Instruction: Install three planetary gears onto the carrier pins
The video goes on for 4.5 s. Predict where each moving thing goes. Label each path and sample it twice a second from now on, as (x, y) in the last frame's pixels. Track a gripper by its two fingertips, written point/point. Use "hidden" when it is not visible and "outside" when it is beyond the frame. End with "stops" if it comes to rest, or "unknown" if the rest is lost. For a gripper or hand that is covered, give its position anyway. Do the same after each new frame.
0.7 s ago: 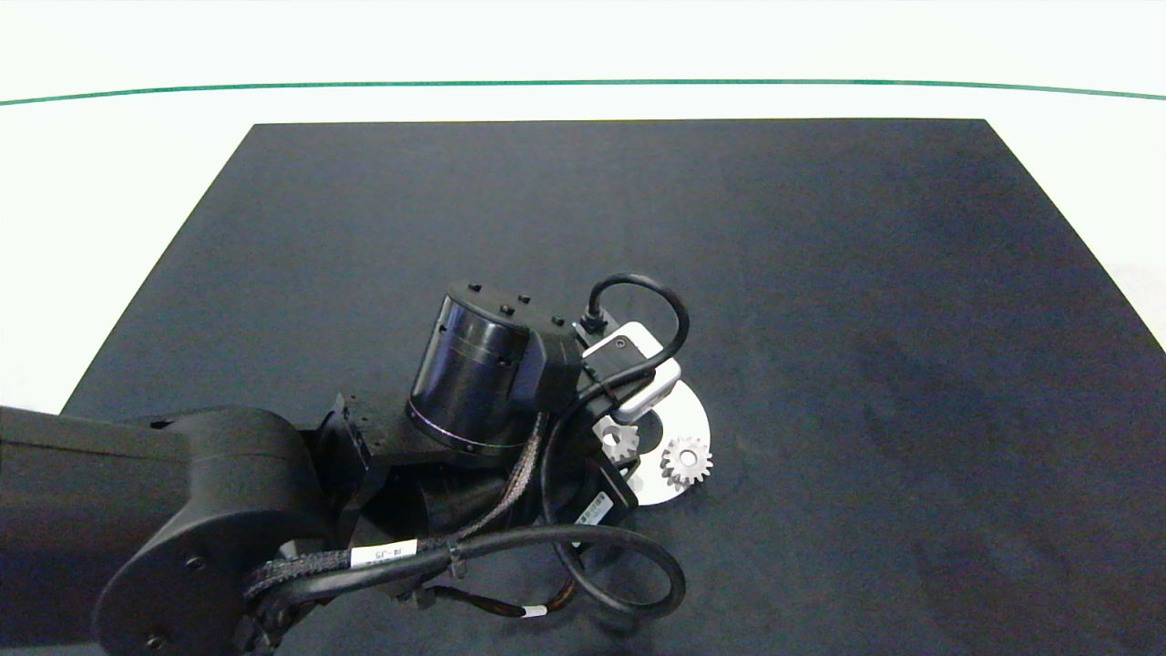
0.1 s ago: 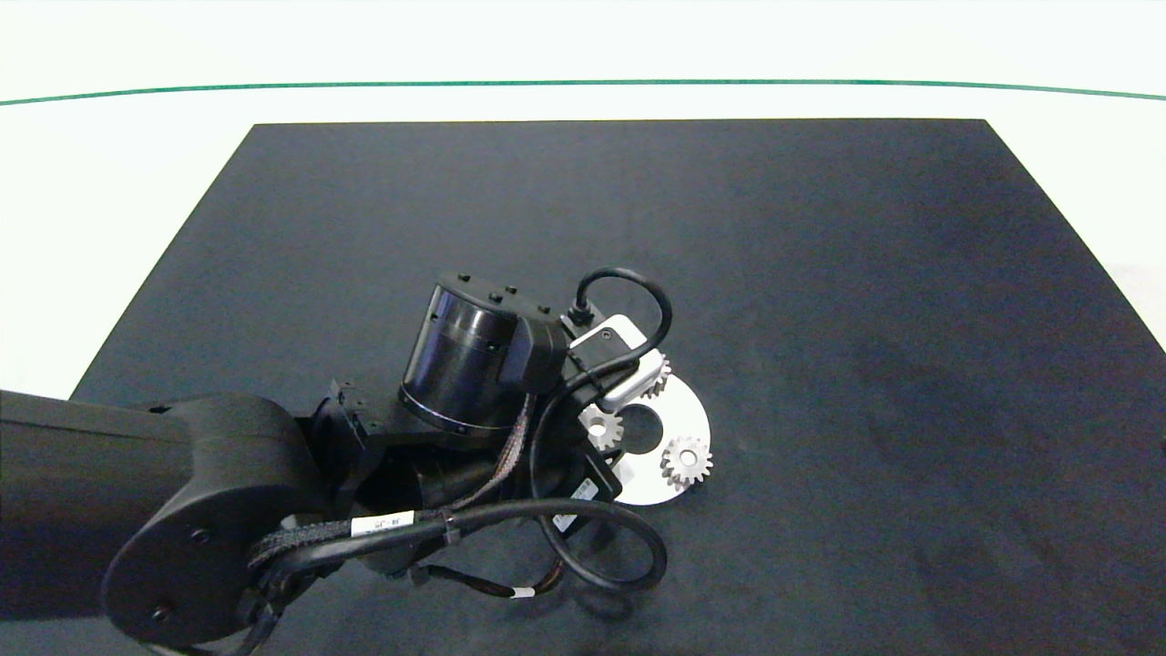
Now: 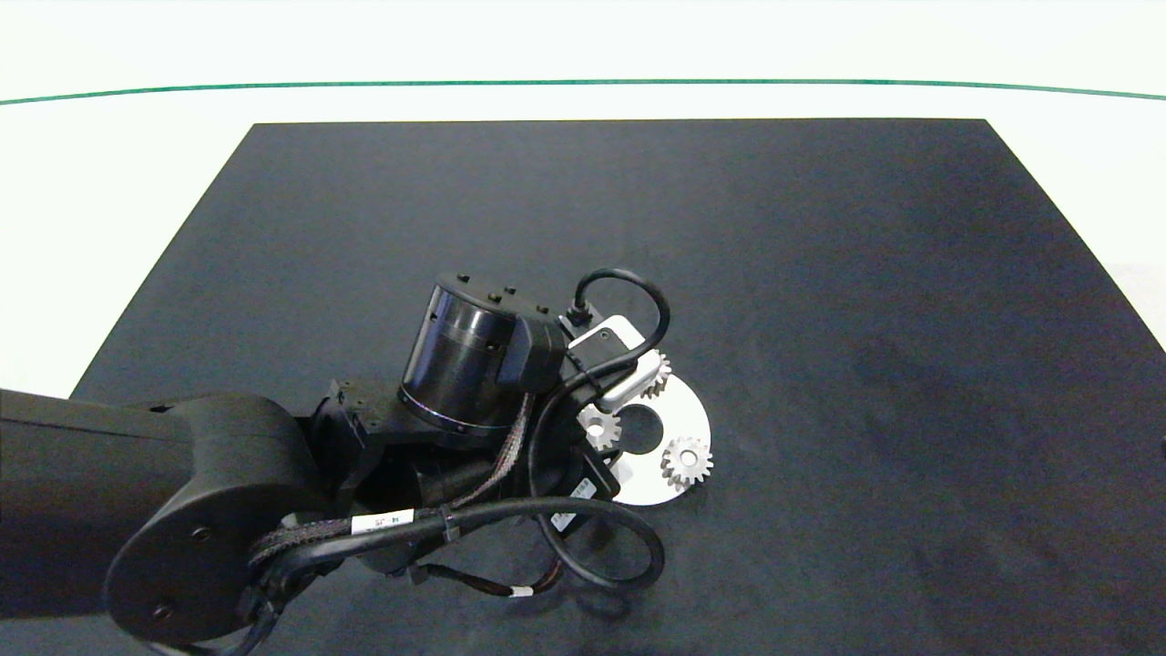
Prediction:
robot's left gripper: (601, 436)/(601, 436) (595, 446)/(595, 446) (596, 445)/(596, 445) (598, 445)/(598, 445) (588, 434)/(588, 434) (587, 443)/(587, 443) (593, 435)/(593, 435) (561, 402)/(624, 494) (561, 398)/(625, 489) (471, 345)/(546, 431)

